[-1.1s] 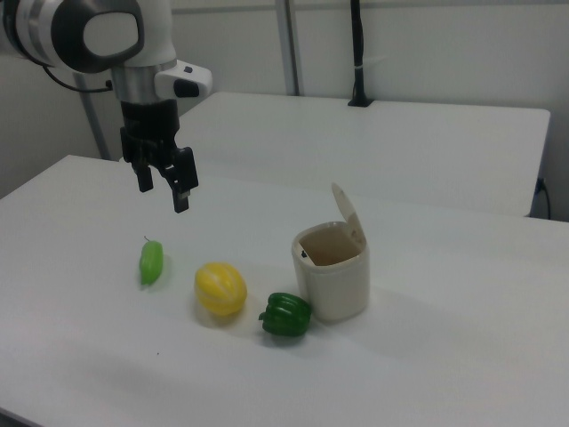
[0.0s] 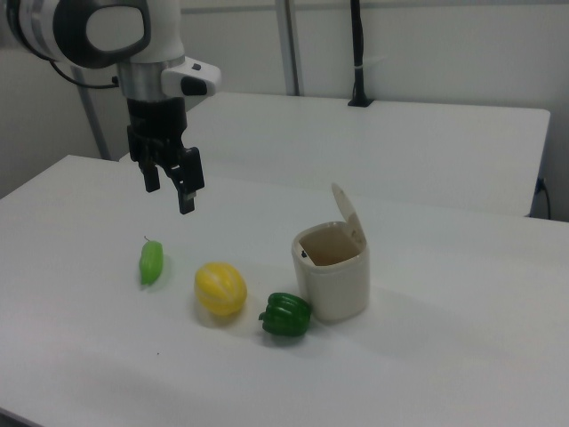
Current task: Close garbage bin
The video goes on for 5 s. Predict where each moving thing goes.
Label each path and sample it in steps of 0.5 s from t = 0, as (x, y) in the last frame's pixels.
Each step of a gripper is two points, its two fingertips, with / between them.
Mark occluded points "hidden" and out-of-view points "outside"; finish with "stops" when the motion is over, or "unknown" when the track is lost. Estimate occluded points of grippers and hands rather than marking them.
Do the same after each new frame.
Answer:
beige garbage bin lid: (349, 217) (349, 217) (349, 217) (349, 217) (349, 217) (349, 217) (349, 218) (345, 222) (342, 226) (337, 232) (331, 243)
black robot gripper: (153, 189)/(187, 211) (187, 187)/(210, 203) (222, 185)/(234, 194) (268, 181)/(274, 185) (307, 177)/(312, 179) (327, 174)/(338, 177) (344, 173)/(359, 177) (337, 187)/(348, 191) (329, 201)/(336, 205) (321, 216)/(325, 220) (310, 234)/(312, 238)

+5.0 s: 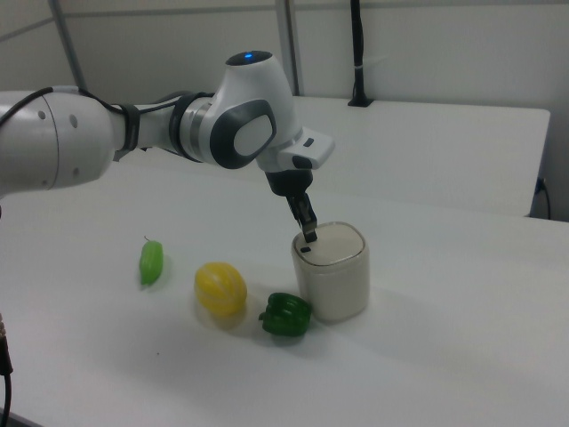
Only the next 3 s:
black robot gripper: (309, 236)/(311, 240) (310, 236)/(313, 240) (289, 230)/(298, 236) (228, 211)/(252, 224) (167, 193)/(205, 212) (142, 193)/(183, 212) (122, 194)/(165, 213)

